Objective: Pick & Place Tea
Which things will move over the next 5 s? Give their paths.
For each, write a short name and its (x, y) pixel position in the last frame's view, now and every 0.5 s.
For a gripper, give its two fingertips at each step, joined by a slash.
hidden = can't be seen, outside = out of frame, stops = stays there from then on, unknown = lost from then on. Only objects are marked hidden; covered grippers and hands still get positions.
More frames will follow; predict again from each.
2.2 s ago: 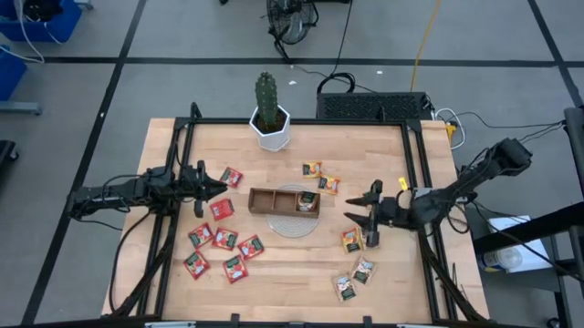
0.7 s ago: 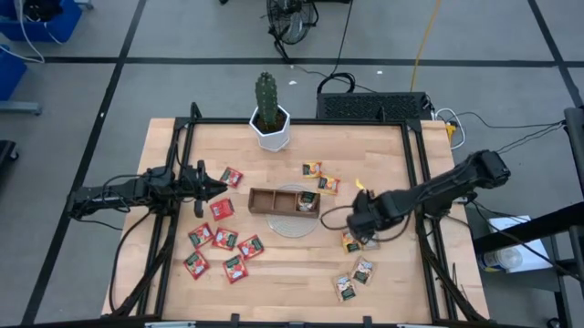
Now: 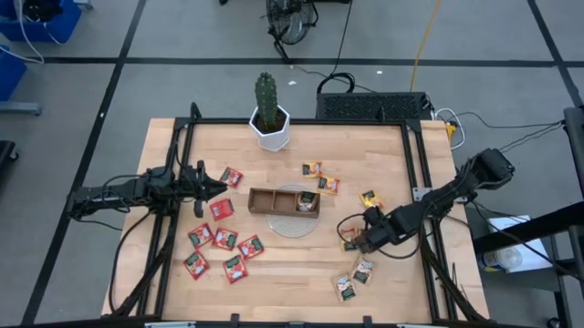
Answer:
robot's right gripper: (365, 242)/(377, 235) (374, 239)/(381, 235) (387, 219)/(388, 219) (345, 233)/(349, 230) (340, 246)/(348, 240) (360, 254)/(369, 245) (364, 241)/(372, 233) (369, 242)/(378, 235) (377, 244)/(378, 243) (378, 241)/(383, 235) (372, 238)/(385, 228)

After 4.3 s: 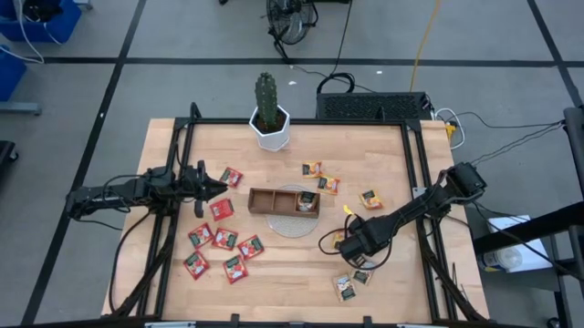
robot's right gripper: (379, 241)/(381, 239) (375, 239)/(387, 229) (380, 238)/(394, 231) (384, 235)/(398, 228) (385, 221)/(397, 211) (386, 225)/(398, 217) (387, 231)/(398, 224) (390, 228)/(390, 228) (343, 222)/(346, 220) (331, 224)/(333, 213) (361, 229)/(361, 214)

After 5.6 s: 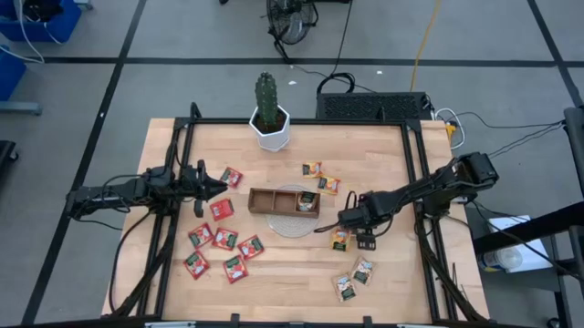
robot's right gripper: (359, 237)/(360, 220) (365, 230)/(366, 225) (351, 216)/(352, 216) (309, 199)/(310, 199) (303, 199)/(304, 198) (301, 200)/(305, 195) (301, 200)/(305, 194) (292, 199)/(294, 194) (296, 208)/(296, 208) (301, 206)/(301, 206) (305, 209)/(305, 209)

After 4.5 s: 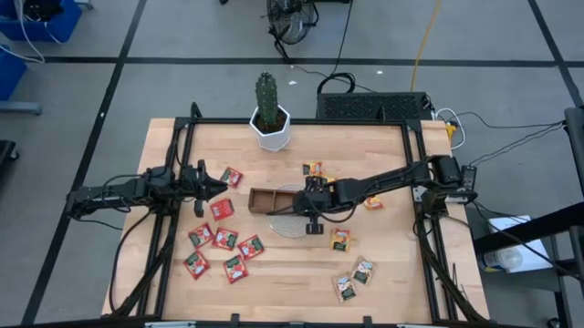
robot's right gripper: (301, 206)/(301, 206) (305, 209)/(305, 209) (305, 206)/(305, 206) (303, 201)/(303, 201) (303, 196)/(303, 196) (302, 200)/(302, 200) (303, 204)/(303, 204) (302, 211)/(303, 210) (327, 244)/(333, 230) (354, 283)/(362, 274) (339, 254)/(347, 246)

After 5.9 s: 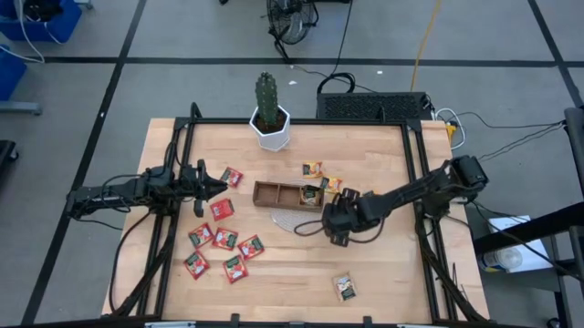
beige tea packet: hidden hidden hidden (336, 219) (312, 210) (308, 199) (309, 193) stops
robot's right gripper: (334, 221)/(337, 208) (335, 228)/(339, 216) (341, 224)/(341, 221) (333, 218)/(333, 218) (307, 202)/(307, 202) (304, 197)/(304, 197) (309, 194)/(309, 194) (307, 194)/(311, 191) (306, 189)/(312, 185) (307, 188)/(313, 184) (309, 181)/(315, 177)

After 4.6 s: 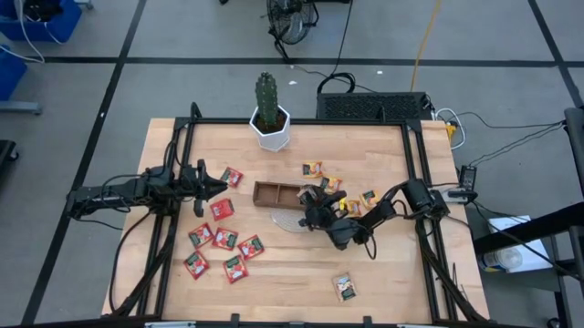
robot's right gripper: (307, 189)/(313, 184) (310, 181)/(316, 177) (313, 201)/(318, 195) (310, 221)/(311, 215) (308, 217)/(310, 205) (308, 216)/(310, 204) (309, 213)/(309, 207) (309, 211)/(309, 209) (307, 210)/(307, 208) stops

